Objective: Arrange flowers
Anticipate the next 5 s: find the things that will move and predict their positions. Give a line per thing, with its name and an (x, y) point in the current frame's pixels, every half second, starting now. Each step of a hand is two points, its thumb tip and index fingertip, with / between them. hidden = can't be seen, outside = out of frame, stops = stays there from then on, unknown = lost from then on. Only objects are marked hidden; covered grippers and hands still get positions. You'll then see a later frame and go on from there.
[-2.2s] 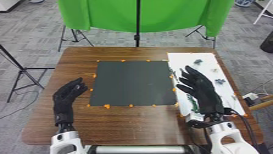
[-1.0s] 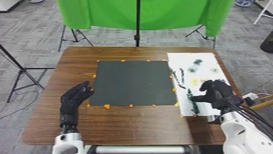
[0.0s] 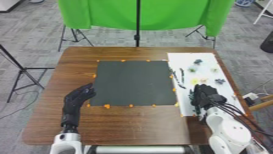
green leafy sprig: (194, 102) (195, 103) (166, 98) (137, 92) (114, 88) (113, 91) (112, 95) stops
left robot hand: (96, 93)/(92, 83) (96, 94)/(93, 83) (90, 89)/(87, 80) (84, 84)/(81, 77) (80, 81)/(76, 75) (81, 81)/(77, 75) stops
right robot hand: (192, 103)/(195, 97) (192, 102)/(196, 97) (164, 96)/(167, 90) (136, 90)/(139, 84) (113, 85)/(116, 79) (110, 89)/(114, 83) (107, 93)/(112, 88) (104, 102)/(110, 97) (99, 124)/(106, 118) (102, 113)/(108, 108) (117, 89)/(119, 85)

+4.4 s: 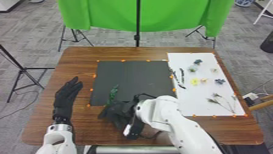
thin branched sprig with buds: (223, 103) hidden hidden hidden (224, 103) (222, 104) (221, 104) (214, 97) (173, 86) (138, 87) (130, 94)
left robot hand: (82, 83)/(78, 77) (82, 83)/(77, 76) (81, 82)/(76, 75) (80, 82)/(74, 75) (78, 83)/(71, 75) (78, 84)/(72, 76) (78, 84)/(72, 76) (79, 84)/(73, 76) (80, 83)/(75, 75) (83, 83)/(77, 75) (85, 84)/(79, 75)
right robot hand: (99, 117)/(105, 112) (114, 94)/(117, 89) (130, 70)/(128, 67) (163, 55)/(161, 51) (216, 84)/(224, 78) (221, 98)/(232, 93) (218, 100)/(226, 95) (211, 95)/(218, 91) (171, 85)/(176, 81) (136, 85)/(140, 81) (125, 91)/(132, 86)

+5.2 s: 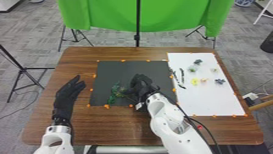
dark green forked sprig: (178, 78) (178, 78) (178, 78) (178, 78) (178, 78) (178, 78) (178, 78) (178, 78) (175, 79) (169, 81) (163, 82)
right robot hand: (122, 92)/(131, 86) (132, 81)/(140, 77) (131, 91)/(138, 88) (131, 102)/(135, 98) (152, 84)/(160, 78) (166, 76)/(177, 70) (170, 74)/(182, 70) (170, 75)/(182, 71) (167, 77)/(178, 73) (163, 78)/(170, 74) (158, 79)/(163, 75)

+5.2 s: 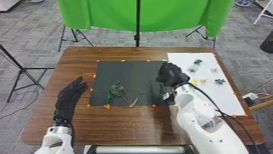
dark green forked sprig: (160, 83) (154, 93) stops
right robot hand: (157, 80)/(160, 75) (148, 99)/(151, 92) (148, 97)/(151, 91) (148, 96)/(151, 89) (169, 75)/(173, 70) (151, 92)/(146, 90) (146, 103)/(140, 105) (151, 104)/(145, 106) (152, 104)/(148, 104) (169, 95)/(169, 92) (186, 87)/(190, 81)

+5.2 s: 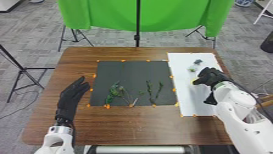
yellow flower: (195, 81) (193, 82) (189, 81) (158, 73) (108, 73) (96, 84) (101, 88) stops
left robot hand: (90, 86)/(84, 77) (90, 86)/(84, 77) (87, 85)/(81, 76) (76, 84)/(70, 76) (66, 83)/(60, 76) (68, 82)/(62, 76) (70, 82)/(63, 76) (70, 83)/(63, 76) (71, 84)/(64, 77) (73, 86)/(65, 78) (74, 86)/(67, 79)
right robot hand: (192, 83)/(198, 76) (190, 85)/(193, 79) (185, 83)/(188, 78) (156, 73)/(156, 69) (107, 73)/(104, 66) (95, 84)/(90, 77) (101, 87)/(97, 80) (119, 81)/(119, 72) (176, 59)/(182, 52) (200, 79)/(206, 74) (201, 84)/(203, 80)

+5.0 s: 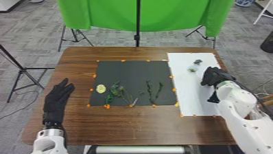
right robot hand: (201, 84)/(203, 80) (191, 71)/(194, 68) (142, 61)/(142, 56) (117, 71)/(115, 66) (119, 71)/(117, 64) (127, 60)/(128, 53) (136, 49)/(139, 41) (182, 52)/(188, 46) (209, 72)/(213, 66) (216, 86)/(219, 81) (219, 86)/(221, 81)

